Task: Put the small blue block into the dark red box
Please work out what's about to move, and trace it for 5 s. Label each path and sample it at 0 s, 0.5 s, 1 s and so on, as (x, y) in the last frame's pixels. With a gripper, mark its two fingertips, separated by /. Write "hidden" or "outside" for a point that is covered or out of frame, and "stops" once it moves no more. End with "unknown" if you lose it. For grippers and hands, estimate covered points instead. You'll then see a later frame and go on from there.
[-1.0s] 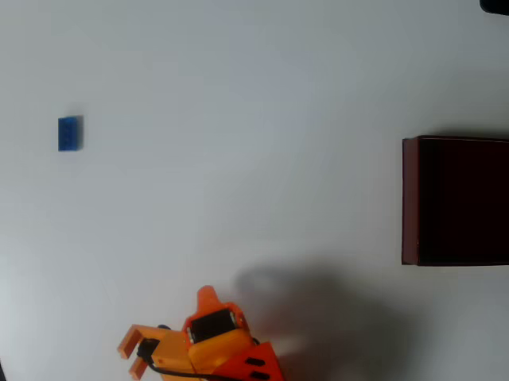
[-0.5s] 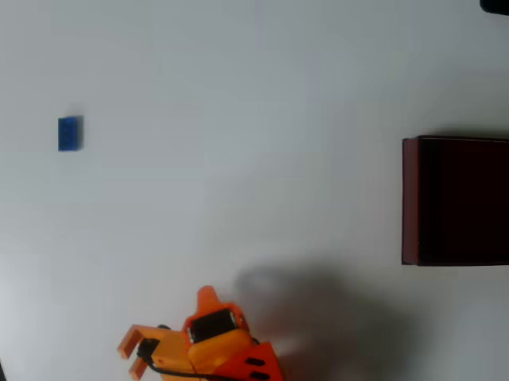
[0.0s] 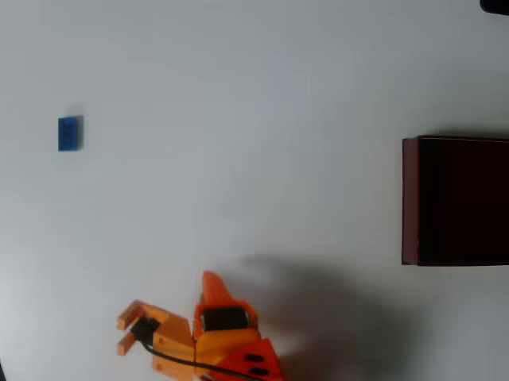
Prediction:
orange robot gripper: (208, 280)/(208, 271) (158, 254)/(166, 249) (108, 228)/(124, 226) (68, 187)/(103, 197) (57, 155)/(92, 166) (61, 144)/(98, 153) (61, 143)/(98, 152) (61, 138)/(96, 147) (60, 136)/(95, 146) (59, 133)/(78, 135) (100, 111)/(118, 107)

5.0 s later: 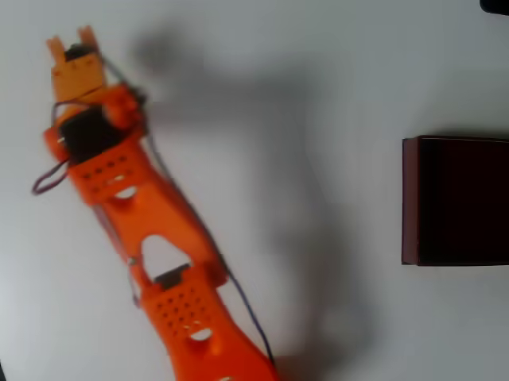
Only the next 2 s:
orange robot gripper: (100, 111)/(118, 107) (322, 131)/(341, 124) (425, 226)/(445, 220) (417, 231)/(435, 223) (272, 238)/(277, 229)

